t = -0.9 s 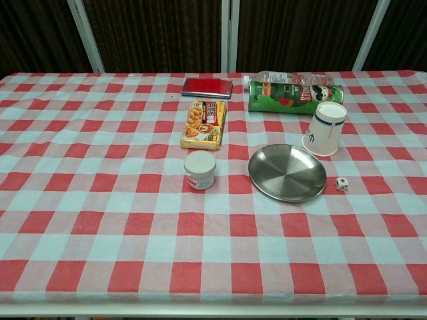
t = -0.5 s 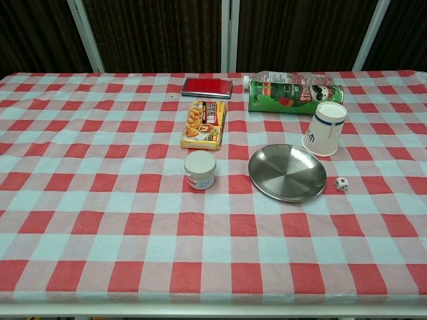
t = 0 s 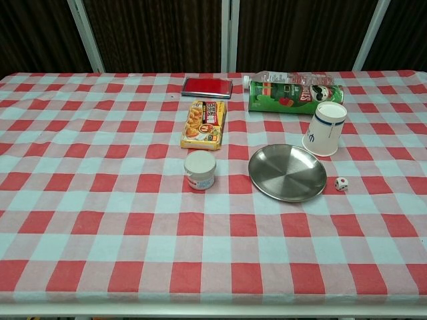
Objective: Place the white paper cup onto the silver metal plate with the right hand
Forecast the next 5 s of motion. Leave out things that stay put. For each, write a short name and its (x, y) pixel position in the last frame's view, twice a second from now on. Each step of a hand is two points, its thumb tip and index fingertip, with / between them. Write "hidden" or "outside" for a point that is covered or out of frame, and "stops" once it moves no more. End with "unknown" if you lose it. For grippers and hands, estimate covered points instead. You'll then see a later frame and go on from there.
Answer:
white die: (342, 184) (342, 184) (342, 184) (341, 178) (298, 162) (274, 169) (271, 166) (271, 166) (271, 166) (271, 166) hidden
white paper cup: (324, 130) (324, 130) (324, 130) (324, 130) (324, 130) (324, 130) (324, 130) (324, 130) (321, 127) (303, 120) (285, 146)
five-fingered robot hand: outside (375, 185)/(357, 166) (349, 190)/(334, 175) (341, 185)/(334, 176) (299, 169)/(291, 161) (315, 143)/(289, 95) (369, 109)/(356, 58) (348, 123)/(337, 86) (330, 129)/(322, 101) (313, 122)/(305, 92) (296, 149)/(284, 118)

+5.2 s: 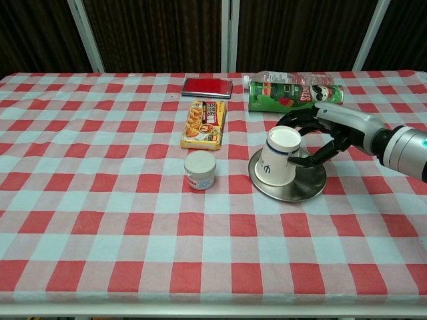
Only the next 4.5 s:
white paper cup: (278, 157) (290, 150) (288, 154) (288, 157) (288, 161) (285, 157) (286, 153) (289, 145) (297, 122) (316, 128)
five-fingered robot hand: (289, 160)/(276, 129) (300, 153)/(288, 122) (300, 157)/(286, 125) (300, 160)/(285, 129) (300, 164)/(284, 131) (296, 160)/(281, 128) (297, 157)/(282, 125) (300, 149)/(286, 116) (307, 126)/(297, 94) (329, 123)/(318, 91)

